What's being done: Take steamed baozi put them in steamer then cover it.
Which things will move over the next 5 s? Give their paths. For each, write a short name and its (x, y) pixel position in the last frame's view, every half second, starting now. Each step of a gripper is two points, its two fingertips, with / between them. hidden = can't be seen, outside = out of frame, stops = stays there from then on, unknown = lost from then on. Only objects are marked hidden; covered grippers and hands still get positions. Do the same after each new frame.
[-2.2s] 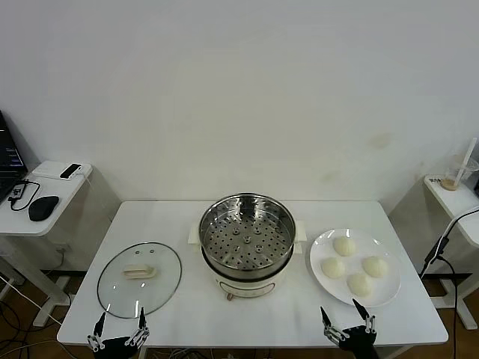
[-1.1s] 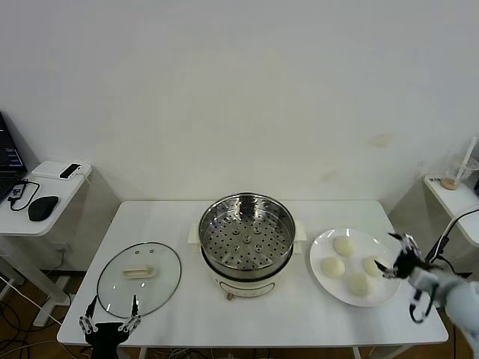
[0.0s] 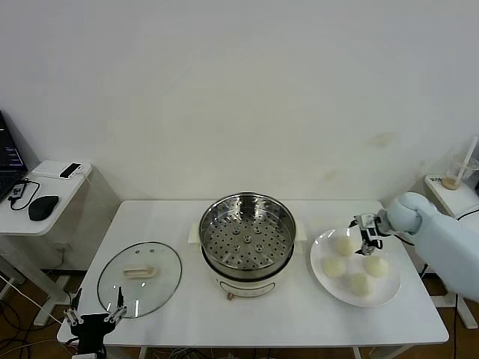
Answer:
white baozi: (344, 245) (344, 245) (343, 245) (342, 234) (342, 216) (318, 208) (279, 206) (247, 206) (243, 214) stops
robot's left gripper: (81, 289)/(118, 288) (77, 290)/(115, 288) (75, 290)/(113, 287) (75, 288)/(114, 286) (81, 285)/(118, 283) (77, 280)/(115, 278) (67, 281)/(106, 278) (60, 282)/(100, 278) (59, 281)/(99, 277) (60, 279)/(99, 275) (66, 274)/(106, 271)
robot's right gripper: (348, 229)/(353, 253) (345, 233)/(349, 255) (343, 236)/(348, 254) (346, 231)/(350, 249) (342, 202)/(346, 220) (302, 173)/(308, 193) (253, 186)/(264, 203) (236, 205)/(252, 217) (236, 210)/(253, 219) (237, 201)/(260, 215) (274, 188)/(291, 211)

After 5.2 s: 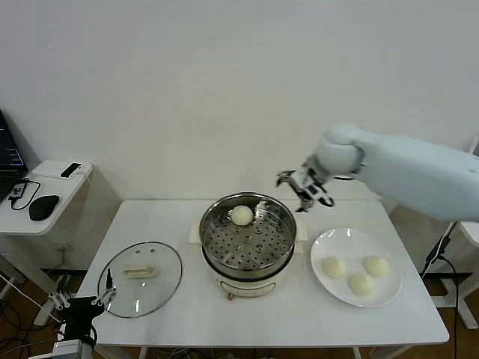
white baozi: (333, 267) (333, 267) (333, 267) (333, 267) (333, 267) (333, 267) (334, 265) (333, 236) (296, 206) (240, 217) (222, 230)
robot's right gripper: (304, 194)/(318, 220) (344, 227)/(354, 255) (348, 251)/(356, 279) (340, 254)/(345, 280) (333, 256)/(339, 281) (331, 259)/(336, 278) (335, 254)/(339, 271) (330, 218)/(333, 236) (278, 193)/(281, 213) (236, 215)/(236, 235) (223, 224)/(223, 243)

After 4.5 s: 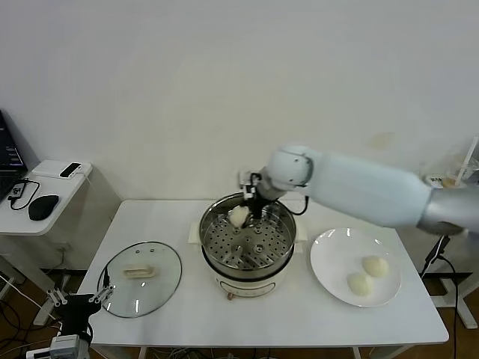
white baozi: (240, 217) (222, 230) (219, 234) stops
white baozi: (361, 283) (361, 283) (361, 283) (361, 283) (361, 283) (361, 283) (361, 283) (361, 283) (361, 283) (362, 279) (352, 243)
robot's right gripper: (236, 215)/(236, 235) (223, 224)/(223, 243) (226, 216)/(226, 243) (275, 212)/(280, 241) (337, 232)/(345, 261) (362, 258)/(369, 287) (366, 269)/(373, 297) (360, 271)/(366, 297) (358, 275)/(363, 296) (362, 268)/(366, 287) (349, 225)/(352, 244)

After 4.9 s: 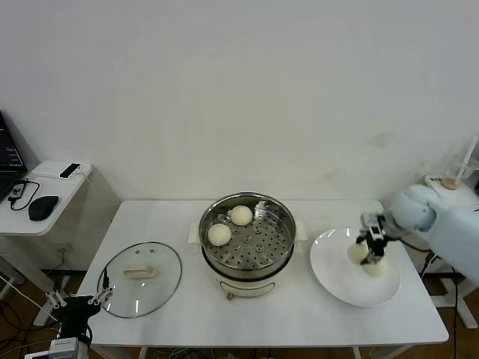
white baozi: (358, 253) (324, 205) (267, 213) (250, 237) (242, 253) stops
robot's left gripper: (66, 271)/(105, 269) (66, 272)/(106, 271) (60, 274)/(101, 271) (54, 275)/(95, 272) (53, 275)/(94, 272) (54, 275)/(94, 272) (58, 271)/(98, 269) (71, 267)/(109, 266) (77, 267)/(114, 266) (74, 268)/(111, 267) (70, 267)/(108, 266)
robot's right gripper: (354, 236)/(358, 255) (313, 195)/(317, 214) (258, 213)/(268, 231) (238, 237)/(253, 252) (234, 248)/(251, 262) (234, 242)/(258, 261) (259, 214)/(277, 238) (327, 209)/(338, 236) (374, 233)/(382, 260) (385, 248)/(391, 274) (379, 253)/(383, 278)

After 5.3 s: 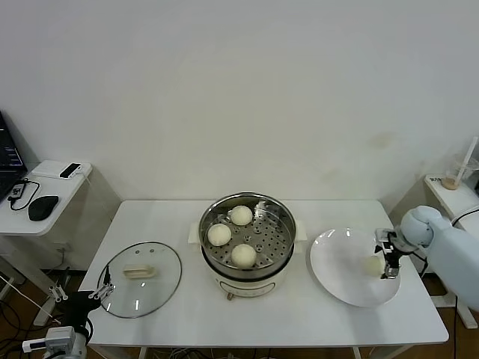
white baozi: (376, 266) (375, 261) (379, 252) (341, 243) (302, 234) (263, 224) (264, 232) stops
robot's right gripper: (376, 254)/(380, 278) (375, 257)/(377, 275) (377, 241)/(380, 259) (337, 201)/(340, 220) (281, 199)/(283, 219) (267, 218)/(268, 237) (267, 224)/(268, 242) (268, 211)/(269, 238) (271, 199)/(267, 227) (276, 176)/(258, 201) (342, 203)/(312, 213)

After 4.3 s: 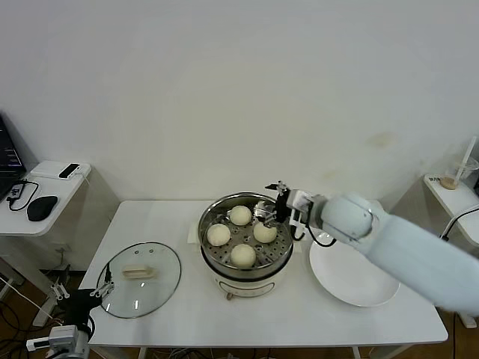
glass lid with cream handle: (139, 280) (139, 280) (139, 280) (139, 280) (139, 280) (139, 280) (139, 280) (134, 277) (122, 271) (104, 256) (138, 235)
robot's left gripper: (71, 266)/(108, 264) (75, 263)/(112, 264) (81, 259)/(107, 273) (110, 260)/(119, 278) (127, 258)/(133, 276) (131, 250)/(136, 267) (133, 245)/(138, 261) (134, 252)/(136, 258) (126, 249)/(127, 250) (100, 228)/(101, 230) (127, 204)/(129, 206)
robot's right gripper: (267, 186)/(255, 213) (311, 181)/(284, 198) (376, 237)/(344, 241) (403, 268)/(369, 267) (414, 281)/(379, 278) (415, 289)/(380, 286) (411, 292)/(376, 289) (408, 291)/(373, 289) (402, 289)/(368, 288) (396, 289)/(362, 290) (388, 290)/(356, 293)

